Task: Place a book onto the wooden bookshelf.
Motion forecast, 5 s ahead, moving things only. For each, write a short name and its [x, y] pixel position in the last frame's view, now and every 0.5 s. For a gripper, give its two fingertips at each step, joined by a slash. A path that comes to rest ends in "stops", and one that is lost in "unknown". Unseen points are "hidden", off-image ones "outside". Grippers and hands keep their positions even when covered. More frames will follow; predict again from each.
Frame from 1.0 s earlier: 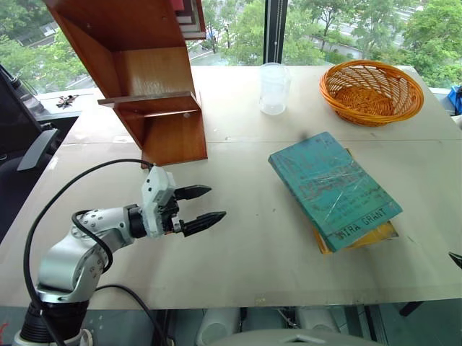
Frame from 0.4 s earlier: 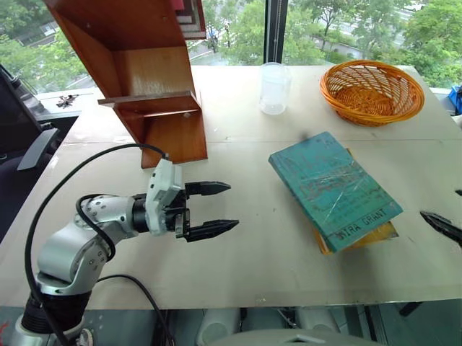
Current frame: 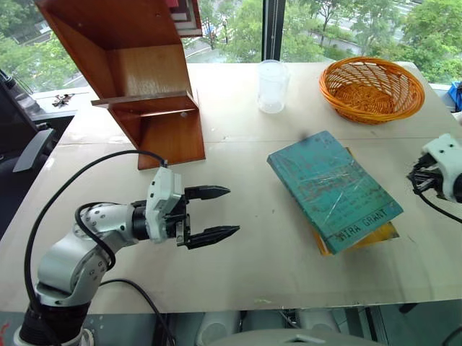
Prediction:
teal book: [331, 187] [320, 187] [300, 185] [296, 185] [292, 184] [290, 183] [289, 182] [278, 165] [263, 92] [213, 6] [130, 63]
yellow book: [339, 199] [323, 198] [303, 197] [302, 197] stops
left gripper: [230, 190]/[240, 227] [226, 195]/[238, 230] [217, 197]/[227, 233] [203, 190]/[212, 227] [228, 186]/[228, 203] [253, 180]/[245, 187] [266, 173]/[259, 184] [251, 156]/[246, 163] [240, 86]/[235, 93] [201, 0]/[196, 6] [137, 48]/[136, 61]
right gripper: [407, 177]/[411, 173] [362, 190]/[364, 187] [361, 187]/[363, 185] [335, 185]/[337, 181] [352, 210]/[369, 185] [364, 233]/[394, 196] [367, 241]/[404, 204] [359, 227]/[394, 192] [356, 204]/[389, 170] [355, 181]/[385, 147] [349, 171]/[378, 136]

